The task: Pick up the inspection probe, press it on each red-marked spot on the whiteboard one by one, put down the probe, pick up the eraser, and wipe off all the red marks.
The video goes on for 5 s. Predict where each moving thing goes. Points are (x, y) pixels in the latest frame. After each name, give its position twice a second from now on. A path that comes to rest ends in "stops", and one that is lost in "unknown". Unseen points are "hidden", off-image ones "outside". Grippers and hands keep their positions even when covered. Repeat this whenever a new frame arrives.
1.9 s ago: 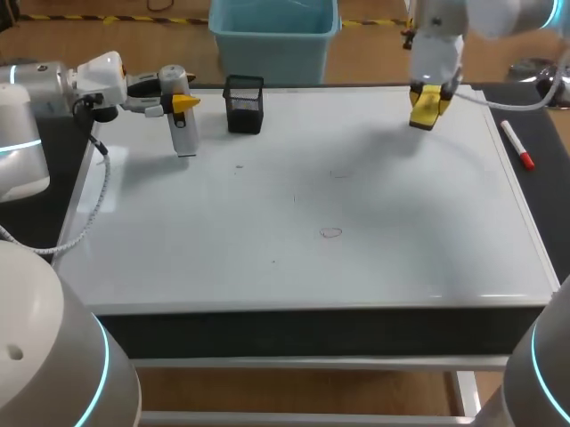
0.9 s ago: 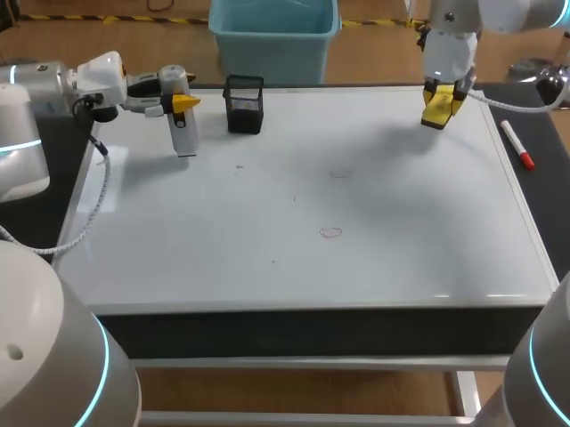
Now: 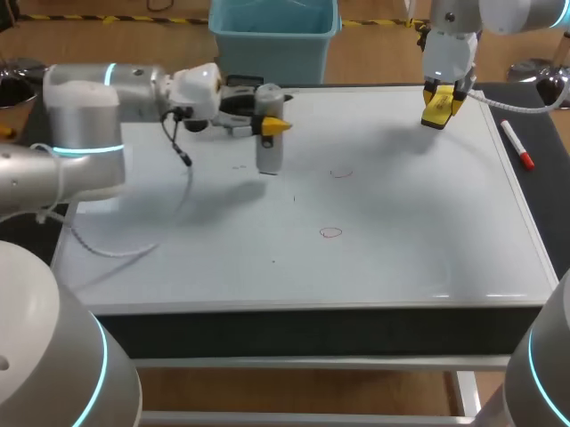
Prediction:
grey cylindrical inspection probe: (270, 129) (310, 130) (338, 130) (343, 133) (345, 135) (346, 135) (339, 132) (309, 117) (257, 113) (227, 114) (223, 116)
yellow whiteboard eraser: (439, 107) (439, 107) (439, 107) (439, 107) (439, 107) (439, 107) (439, 107) (439, 107) (439, 107) (439, 107) (423, 112)
robot's left gripper: (286, 107) (332, 109) (354, 110) (360, 112) (361, 114) (362, 115) (361, 114) (325, 95) (271, 90) (234, 90) (234, 90)

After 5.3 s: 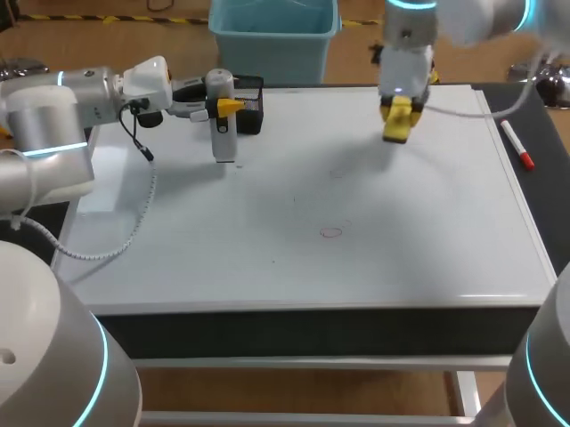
yellow whiteboard eraser: (399, 119) (361, 145) (338, 163) (337, 167) (340, 169) (350, 168) (366, 163) (388, 146) (422, 117) (435, 102) (436, 102)
robot's right gripper: (403, 118) (354, 153) (340, 162) (337, 165) (339, 168) (349, 167) (367, 162) (388, 145) (428, 114) (440, 103) (440, 102)

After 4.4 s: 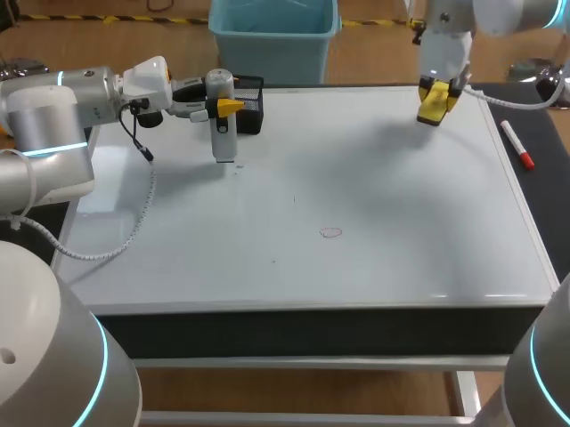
grey cylindrical inspection probe: (223, 116) (229, 118) (240, 122) (290, 147) (324, 173) (328, 181) (331, 190) (333, 194) (333, 190) (308, 163) (250, 134)
robot's left gripper: (234, 90) (234, 90) (253, 98) (306, 124) (341, 151) (351, 165) (351, 172) (351, 175) (351, 174) (326, 143) (262, 107)

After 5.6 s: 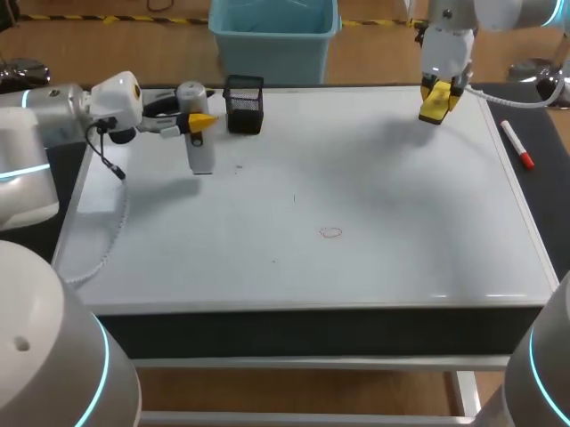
yellow whiteboard eraser: (436, 101) (407, 118) (377, 142) (350, 188) (336, 213) (330, 212) (327, 224) (325, 225) (336, 227) (354, 214) (370, 201)
robot's right gripper: (440, 102) (423, 105) (377, 146) (353, 189) (336, 211) (332, 210) (327, 221) (324, 224) (336, 225) (356, 219) (373, 197)

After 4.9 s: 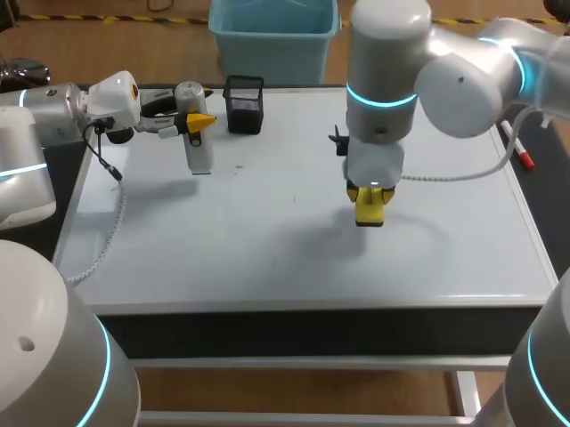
yellow whiteboard eraser: (370, 201) (374, 200) (378, 159) (366, 124) (359, 118) (353, 113) (352, 115) (351, 117) (351, 121) stops
robot's right gripper: (371, 198) (375, 197) (379, 158) (368, 122) (356, 110) (354, 113) (353, 115) (352, 117) (351, 121) (351, 123) (354, 119)

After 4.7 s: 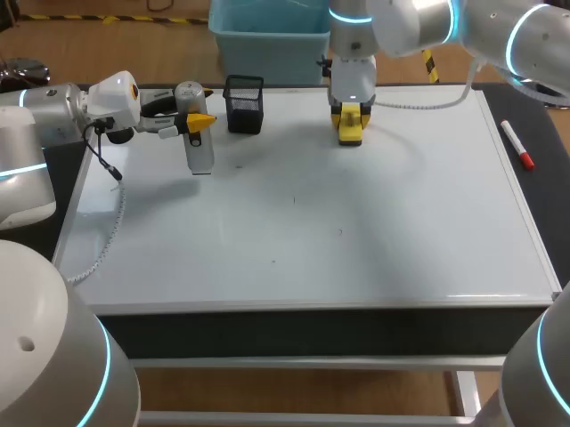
grey cylindrical inspection probe: (195, 128) (195, 128) (195, 128) (195, 128) (195, 128) (198, 125) (205, 93) (218, 57) (229, 44) (236, 45) (239, 54)
robot's left gripper: (205, 103) (205, 103) (205, 103) (205, 103) (206, 103) (206, 103) (215, 70) (228, 24) (242, 17) (247, 19) (251, 26)
robot's right gripper: (352, 123) (360, 109) (396, 83) (431, 55) (456, 55) stops

